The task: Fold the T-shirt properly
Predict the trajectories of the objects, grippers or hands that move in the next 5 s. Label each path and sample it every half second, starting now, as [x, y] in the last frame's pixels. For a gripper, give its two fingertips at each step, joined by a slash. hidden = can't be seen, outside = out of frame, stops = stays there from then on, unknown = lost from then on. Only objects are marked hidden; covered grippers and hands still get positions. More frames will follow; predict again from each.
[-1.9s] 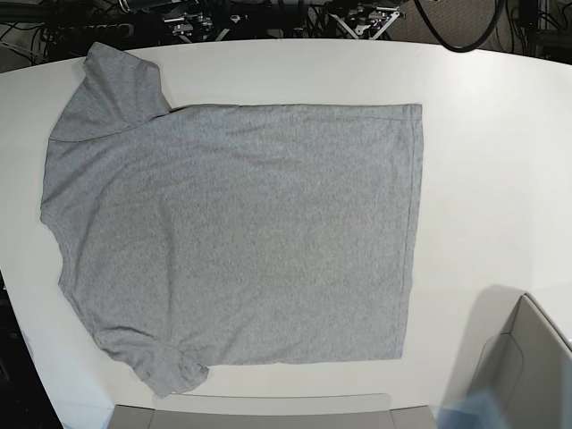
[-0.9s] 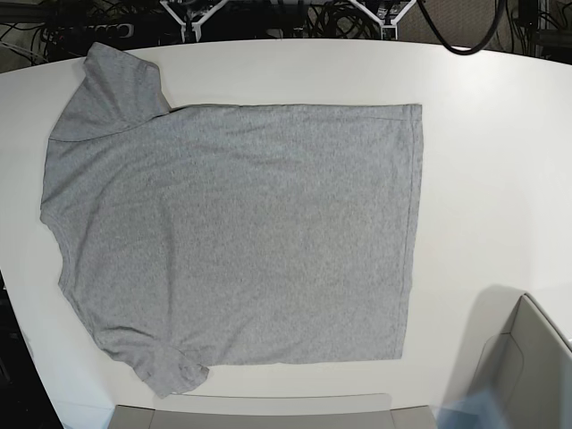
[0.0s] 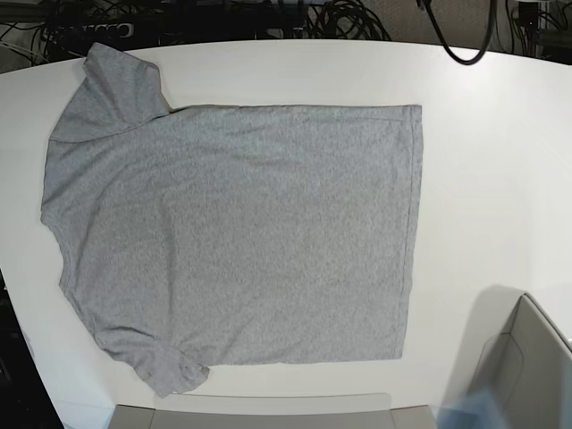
grey T-shirt: [228, 226] [228, 226] [228, 226] [228, 226] [228, 226] [228, 227] [229, 227] [229, 227] [229, 227] [229, 227] [235, 215]
robot's left gripper: outside [439, 25]/[433, 25] [442, 38]/[432, 38] [430, 37]/[420, 37] [430, 38]/[420, 37] [432, 49]/[422, 48] [386, 94]/[367, 93] [428, 112]/[415, 116] [421, 107]/[409, 111] [394, 117]/[384, 119] [414, 95]/[413, 95]
robot's right gripper: outside [123, 30]/[120, 30] [81, 42]/[69, 35] [76, 81]/[67, 72] [81, 88]/[74, 78] [125, 90]/[118, 82] [123, 89]/[116, 81] [124, 88]/[116, 81] [124, 88]/[116, 81] [125, 89]/[117, 83] [92, 78]/[91, 77]

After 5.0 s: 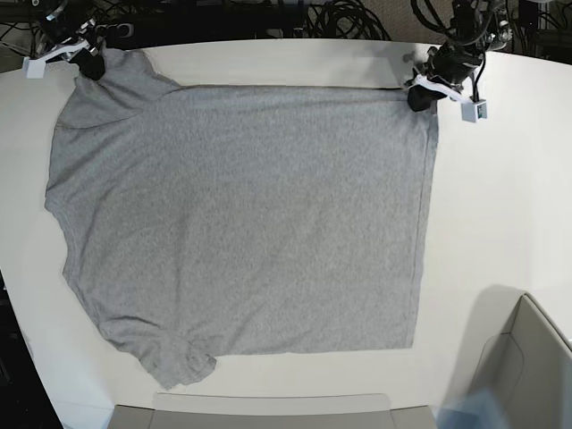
grey T-shirt: [235, 215] [241, 214] [243, 226] [244, 243] [245, 251] [244, 254] stops
robot's left gripper: [414, 95]/[413, 95] [426, 91]/[425, 91] [422, 126]/[421, 127] [431, 159]/[430, 159] [427, 190]/[426, 190] [420, 207]/[419, 207] [418, 216]/[417, 216] [420, 226]/[418, 228] [413, 238]/[401, 244] [411, 202]/[399, 206] [409, 193]/[396, 198]
robot's right gripper: [92, 78]/[91, 77] [83, 104]/[82, 104] [80, 137]/[79, 137] [68, 171]/[67, 171] [84, 196]/[82, 196] [98, 217]/[97, 217] [96, 235]/[95, 235] [112, 237]/[107, 237] [103, 278]/[81, 278] [46, 198]/[26, 194] [53, 168]/[37, 161]

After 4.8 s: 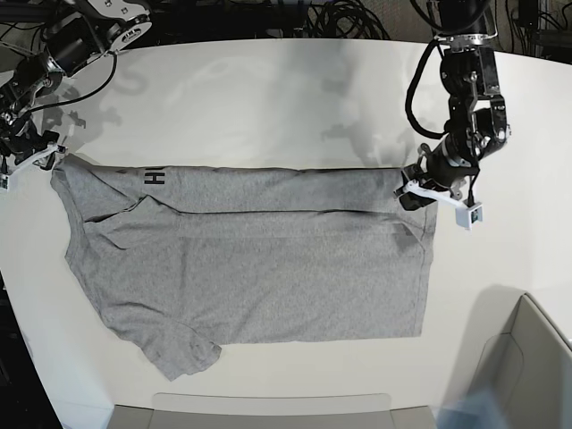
grey T-shirt: [242, 256] [242, 256] [242, 256] [244, 257] [245, 258] [245, 258] [245, 258] [251, 242] [257, 227] [262, 209] [266, 188]
robot's left gripper: [410, 197]/[398, 201] [408, 194]/[396, 198] [405, 197]/[392, 202] [404, 197]/[392, 202] [406, 191]/[393, 196] [432, 193]/[421, 201] [435, 183]/[422, 189] [417, 182]/[415, 183] [432, 143]/[430, 143] [451, 102]/[449, 103] [470, 77]/[468, 77]
robot's right gripper: [49, 165]/[31, 159] [64, 179]/[48, 173] [60, 177]/[42, 172] [79, 193]/[64, 186] [89, 197]/[73, 192] [87, 196]/[70, 191] [87, 194]/[70, 189] [85, 194]/[84, 193] [65, 149]/[64, 149] [74, 121]/[72, 121] [70, 97]/[69, 97]

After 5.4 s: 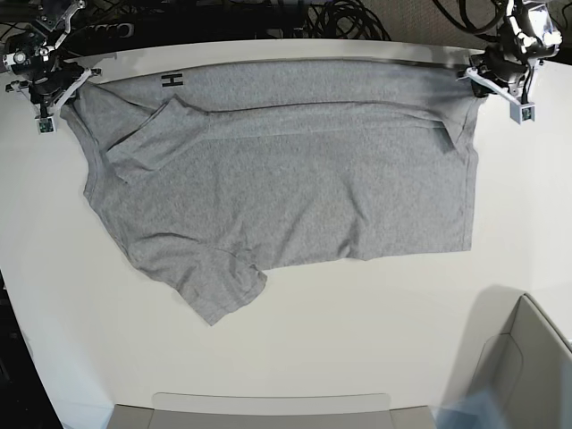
robot's left gripper: [483, 84]/[474, 85] [487, 85]/[473, 85] [485, 136]/[474, 136] [451, 181]/[445, 180] [450, 180]/[444, 180] [450, 180]/[444, 180] [445, 179]/[440, 179] [445, 179]/[440, 179] [463, 218]/[447, 218] [473, 235]/[456, 235] [472, 239]/[456, 241]
robot's right gripper: [70, 90]/[61, 91] [67, 81]/[47, 83] [43, 154]/[22, 155] [177, 255]/[160, 265] [180, 230]/[163, 236] [170, 278]/[151, 285] [169, 292]/[148, 294] [184, 278]/[163, 280] [202, 276]/[181, 280] stops

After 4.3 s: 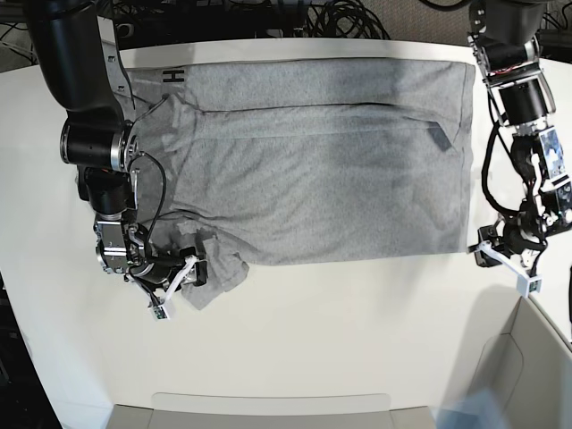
robot's left gripper: [486, 246]/[469, 249] [472, 233]/[456, 234] [463, 239]/[448, 239] [455, 239]/[440, 237] [467, 238]/[453, 237] [467, 241]/[453, 241] [457, 248]/[441, 247] [444, 242]/[440, 242] [448, 247]/[447, 247] [454, 240]/[453, 240] [488, 229]/[487, 228]
robot's right gripper: [200, 276]/[178, 280] [200, 275]/[179, 279] [200, 275]/[179, 279] [200, 276]/[179, 280] [200, 276]/[179, 280] [200, 276]/[179, 280] [201, 276]/[180, 280] [198, 276]/[182, 280] [185, 313]/[184, 314] [177, 301]/[175, 302] [171, 292]/[169, 292]

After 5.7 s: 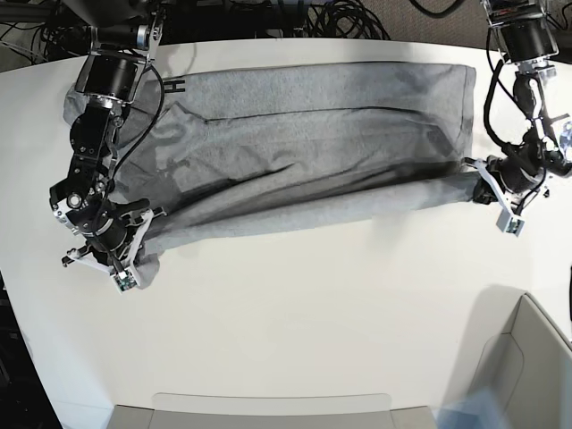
grey T-shirt: [265, 152] [266, 139] [267, 131] [265, 125] [263, 123] [263, 123] [263, 123] [263, 125] [265, 127] [282, 130] [317, 136]
robot's left gripper: [473, 194]/[472, 193] [484, 167]/[482, 166] [478, 139]/[477, 138] [469, 110]/[468, 109] [463, 100]/[461, 100] [488, 109]/[472, 102] [485, 117]/[460, 110] [476, 108]/[455, 106] [466, 104]/[449, 100] [465, 107]/[462, 107] [524, 129]/[522, 129]
robot's right gripper: [131, 261]/[130, 262] [119, 229]/[117, 230] [98, 210]/[96, 210] [100, 167]/[98, 168] [114, 134]/[112, 135] [122, 129]/[103, 137] [123, 130]/[104, 139] [122, 129]/[104, 138] [123, 130]/[104, 139] [122, 133]/[104, 142] [128, 137]/[109, 145]

